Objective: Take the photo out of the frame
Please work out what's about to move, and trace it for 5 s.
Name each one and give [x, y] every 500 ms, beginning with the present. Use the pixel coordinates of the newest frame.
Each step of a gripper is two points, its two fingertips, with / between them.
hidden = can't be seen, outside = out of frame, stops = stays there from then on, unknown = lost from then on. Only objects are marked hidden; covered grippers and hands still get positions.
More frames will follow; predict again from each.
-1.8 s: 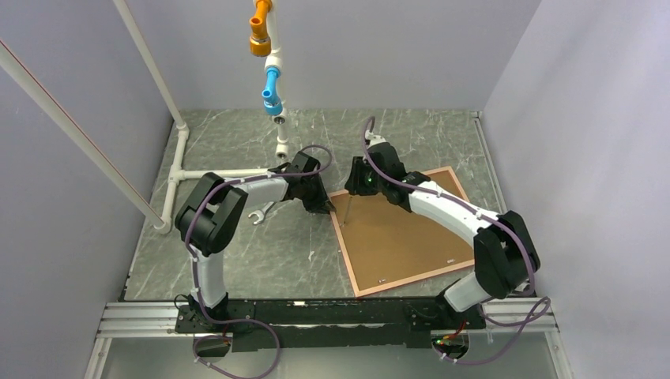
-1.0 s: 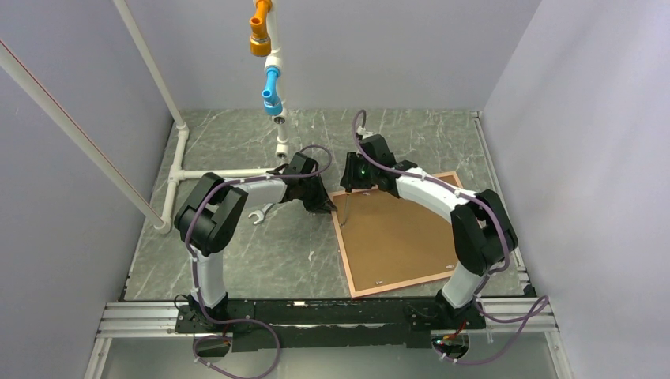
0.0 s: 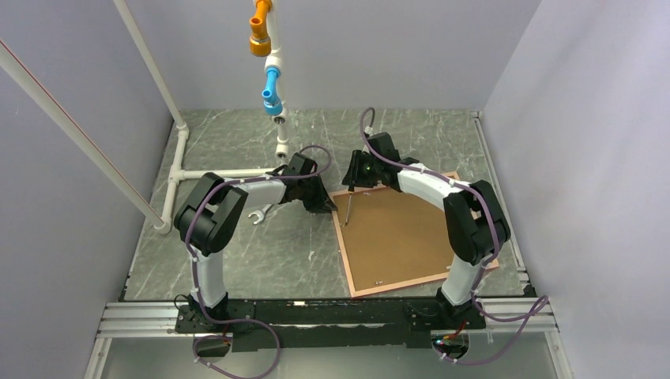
black and yellow screwdriver: [351, 195] [355, 195] [360, 201] [355, 226] [349, 252] [342, 260] [352, 247] [383, 231] [378, 235] [368, 240] [362, 240]
robot's left gripper: [335, 210]/[335, 210] [326, 212]/[339, 211] [346, 227]/[351, 231] [339, 248]/[339, 248] [322, 277]/[322, 277] [320, 282]/[320, 282] [316, 250]/[319, 264] [315, 224]/[331, 223] [326, 212]/[342, 210] [328, 212]/[337, 210] [334, 211]/[337, 210]
robot's right gripper: [343, 183]/[350, 184] [350, 182]/[357, 183] [348, 200]/[354, 203] [353, 218]/[375, 218] [352, 248]/[362, 235] [344, 270]/[349, 263] [354, 259]/[360, 255] [384, 238]/[392, 238] [376, 242]/[385, 241] [365, 246]/[373, 246] [360, 248]/[368, 247]

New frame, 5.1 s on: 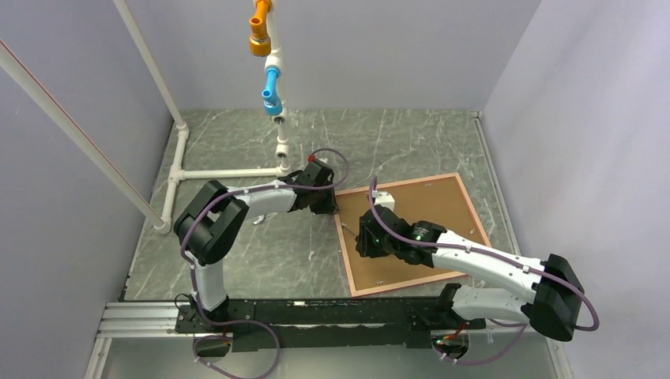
black and yellow screwdriver: [360, 240] [358, 240] [356, 239] [355, 238] [356, 238] [356, 238] [360, 240] [318, 236] [271, 253] stops
robot's left gripper: [334, 211]/[337, 211] [335, 212]/[338, 211] [334, 209]/[337, 209] [334, 209]/[337, 209] [335, 210]/[337, 209] [335, 211]/[337, 211] [316, 201]/[329, 200] [263, 210]/[283, 212] [225, 225]/[247, 226] [217, 230]/[240, 231] [231, 225]/[254, 226]
robot's right gripper: [358, 247]/[367, 246] [356, 248]/[365, 247] [354, 247]/[363, 247] [353, 240]/[361, 244] [351, 238]/[358, 242] [360, 237]/[368, 240] [358, 239]/[366, 238] [309, 241]/[317, 238] [267, 262]/[275, 257] [268, 263]/[281, 254] [278, 246]/[302, 234]

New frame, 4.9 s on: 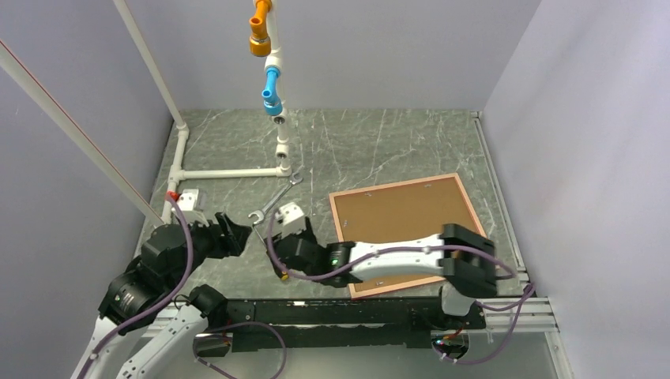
pink picture frame: [409, 232] [409, 232] [409, 232] [409, 232] [412, 229] [400, 219] [376, 212] stops
brown backing board: [409, 232] [409, 232] [409, 232] [409, 232] [412, 229] [400, 219] [376, 212] stops
robot's left gripper: [227, 226]/[251, 227] [275, 222]/[295, 223] [315, 240]/[331, 244] [333, 254]/[350, 256] [346, 234]/[348, 234] [332, 206]/[332, 206] [303, 213]/[311, 212] [321, 208]/[335, 212] [338, 233]/[349, 242] [343, 242]/[354, 253] [350, 244]/[366, 267]
robot's right gripper: [272, 251]/[295, 239] [377, 218]/[407, 227] [430, 217]/[453, 240] [429, 219]/[454, 241] [439, 222]/[461, 247] [428, 221]/[452, 243] [432, 219]/[454, 244] [436, 242]/[445, 255] [433, 249]/[438, 258] [434, 251]/[436, 254] [437, 247]/[438, 249]

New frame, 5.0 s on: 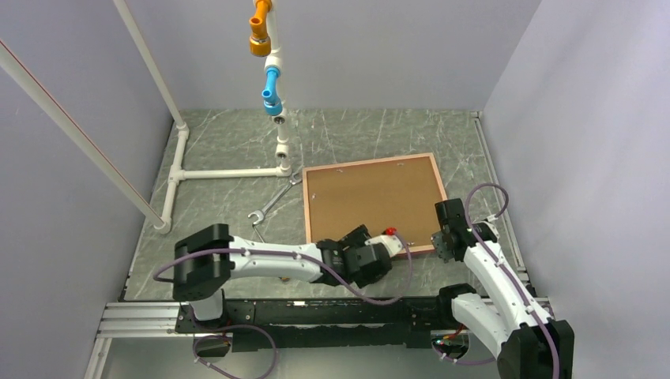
pink picture frame: [374, 207] [374, 207] [374, 207] [374, 204] [377, 201] [378, 194] [373, 179] [375, 170] [383, 174] [397, 192] [406, 185]
colourful photo: hidden hidden hidden hidden hidden hidden hidden hidden [383, 175] [397, 192] [406, 185]
robot's left gripper: [350, 245]/[366, 268] [351, 239]/[359, 260] [358, 234]/[361, 250] [357, 233]/[358, 240] [358, 229]/[358, 234] [375, 200]/[377, 207] [374, 190]/[377, 196] [351, 151]/[355, 154] [375, 142]/[379, 142] [370, 169]/[374, 167] [376, 166]/[379, 164]
robot's right gripper: [438, 247]/[438, 248] [437, 247]/[438, 248] [437, 247]/[438, 248] [436, 243]/[437, 245] [432, 201]/[453, 225] [469, 169]/[494, 192] [492, 170]/[517, 195] [483, 175]/[508, 200] [476, 179]/[502, 203] [474, 182]/[499, 206] [472, 185]/[498, 209]

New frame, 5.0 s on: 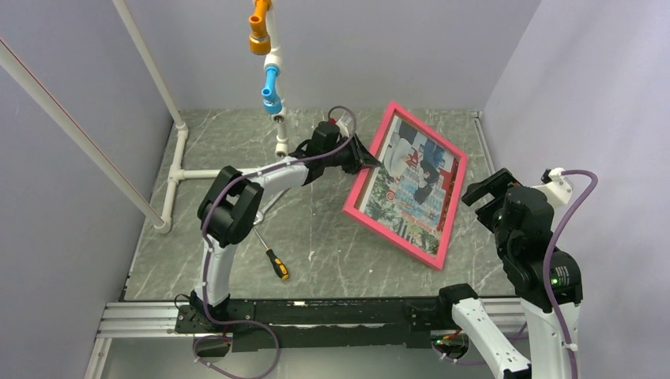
pink picture frame: [407, 184] [426, 177] [440, 168] [441, 159] [437, 162] [436, 163] [436, 163] [436, 163] [432, 164] [427, 165] [398, 178]
colourful photo: [407, 184] [426, 177] [440, 169] [441, 160] [437, 163] [437, 164] [437, 164] [437, 164] [438, 165] stops
robot's left gripper: [376, 166]/[380, 164] [390, 172]/[393, 170] [403, 168]/[406, 165] [407, 161]/[409, 158] [395, 169]/[410, 156] [369, 182]/[389, 179] [317, 224]/[336, 228] [293, 239]/[311, 245] [291, 240]/[311, 245] [288, 235]/[309, 240] [278, 229]/[300, 235]
robot's right gripper: [472, 186]/[498, 209] [468, 190]/[493, 213] [469, 190]/[495, 212] [468, 191]/[495, 213] [455, 196]/[487, 214] [428, 194]/[459, 207] [395, 199]/[419, 204] [394, 199]/[407, 199] [390, 197]/[396, 196] [384, 178]/[391, 178] [335, 217]/[341, 215]

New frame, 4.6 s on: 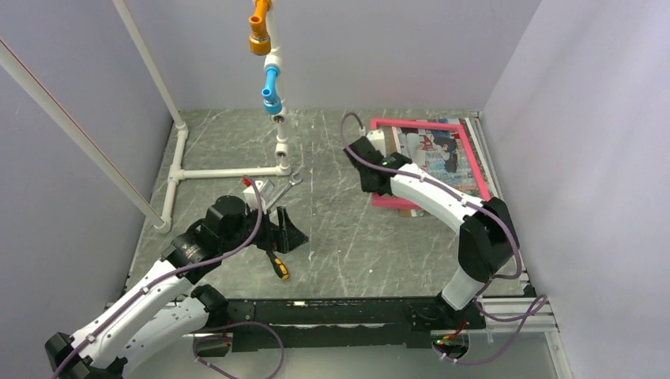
pink picture frame: [425, 165] [387, 183] [359, 196] [352, 203] stops
robot's left gripper: [286, 232]/[307, 237] [274, 230]/[297, 236] [265, 231]/[289, 237] [263, 238]/[289, 240] [292, 241]/[314, 244] [356, 248]/[374, 264] [369, 253]/[380, 278] [377, 263]/[377, 264] [370, 260]/[372, 264] stops
robot's right gripper: [372, 185]/[379, 184] [325, 226]/[331, 225] [312, 235]/[318, 234] [299, 250]/[313, 246] [367, 208]/[394, 214] [439, 213]/[459, 237] [451, 216]/[462, 239] [449, 215]/[458, 236] [440, 212]/[446, 231] [438, 213]/[440, 228] [441, 208]/[441, 215]

